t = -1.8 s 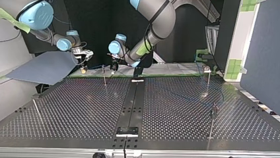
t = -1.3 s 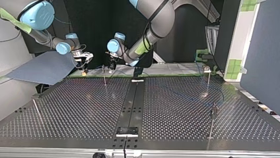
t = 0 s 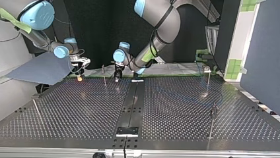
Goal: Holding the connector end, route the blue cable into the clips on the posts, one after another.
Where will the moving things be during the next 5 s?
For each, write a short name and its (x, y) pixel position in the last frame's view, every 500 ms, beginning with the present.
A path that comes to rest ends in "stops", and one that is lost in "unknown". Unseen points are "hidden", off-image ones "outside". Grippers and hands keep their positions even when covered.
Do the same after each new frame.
blue cable: (164, 91) (164, 91) (164, 88) (164, 86) (164, 85) stops
robot's left gripper: (116, 80) (116, 79) (116, 76) (113, 73) (113, 66) (109, 63) (106, 63) stops

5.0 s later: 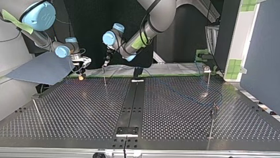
robot's left gripper: (106, 62) (110, 61) (108, 62) (108, 64) (113, 62) (114, 59) (122, 57) (128, 51) (135, 44) (149, 38) (151, 33)
robot's right gripper: (83, 76) (82, 76) (82, 76) (82, 76) (83, 76) (83, 76) (83, 76) (81, 75) (74, 76) (68, 81) (67, 84)

